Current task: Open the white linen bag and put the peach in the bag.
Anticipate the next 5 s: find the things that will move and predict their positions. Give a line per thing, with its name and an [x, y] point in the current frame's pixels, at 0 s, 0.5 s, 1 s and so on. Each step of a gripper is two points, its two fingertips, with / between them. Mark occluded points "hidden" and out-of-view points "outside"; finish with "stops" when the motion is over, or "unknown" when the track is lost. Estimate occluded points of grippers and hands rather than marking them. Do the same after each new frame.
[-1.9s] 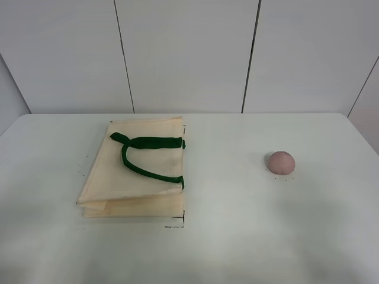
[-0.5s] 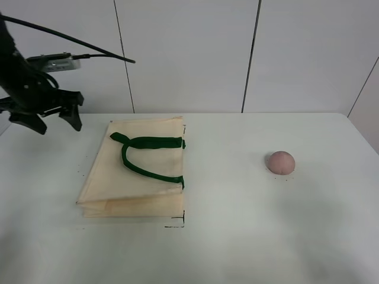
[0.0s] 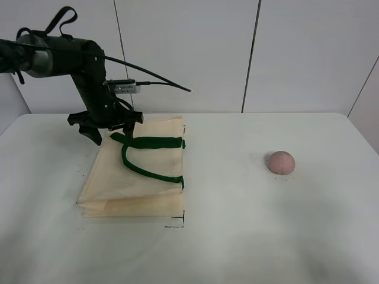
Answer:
white linen bag with green handles: [137, 168] [137, 168] [137, 168] [137, 167] [136, 165] [133, 159] [134, 158] [136, 158] [139, 156] stops
pink peach: [281, 163] [281, 163] [281, 163] [281, 163] [281, 163] [281, 163] [281, 163] [281, 163] [281, 163] [281, 163] [276, 154]
left gripper: [99, 146]/[130, 140] [108, 154]/[138, 151] [115, 166]/[137, 164] [112, 135]/[124, 134] [107, 104]/[112, 103] [100, 71]/[105, 71] [111, 65]/[116, 64] [117, 61]/[121, 60] [116, 52]/[121, 51] stops
right gripper: outside outside outside outside outside outside outside [312, 164]/[339, 164] [285, 160]/[319, 157] [268, 167]/[301, 162] [263, 148]/[275, 156]

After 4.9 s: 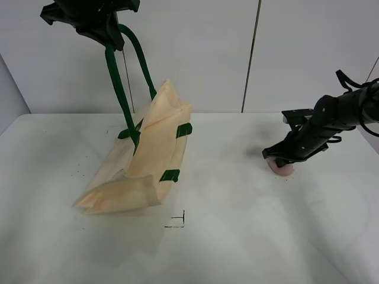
pink peach: [281, 164] [260, 121] [188, 123] [171, 141] [160, 155] [158, 160] stops
right gripper: [266, 159]/[280, 167] [251, 112]/[260, 124] [180, 114]/[188, 127] [162, 130]/[169, 144] [152, 147]/[174, 152] [176, 150]/[208, 147] [233, 142]/[267, 138] [285, 154]/[318, 151] [319, 196]/[347, 193] [354, 237]/[376, 235] outside

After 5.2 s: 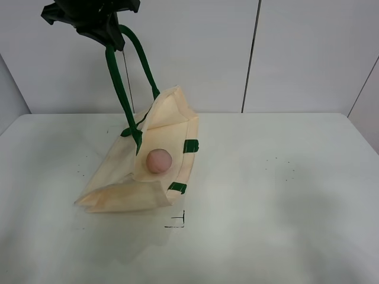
white linen bag with green handles: [144, 156] [144, 156] [146, 162] [147, 168] [147, 173] stops
left gripper: [118, 50]/[123, 50] [118, 51]/[123, 51] [111, 76]/[122, 76] [100, 101]/[120, 103] [89, 127]/[118, 130] [55, 128]/[86, 127] [16, 157]/[35, 154] outside outside outside outside

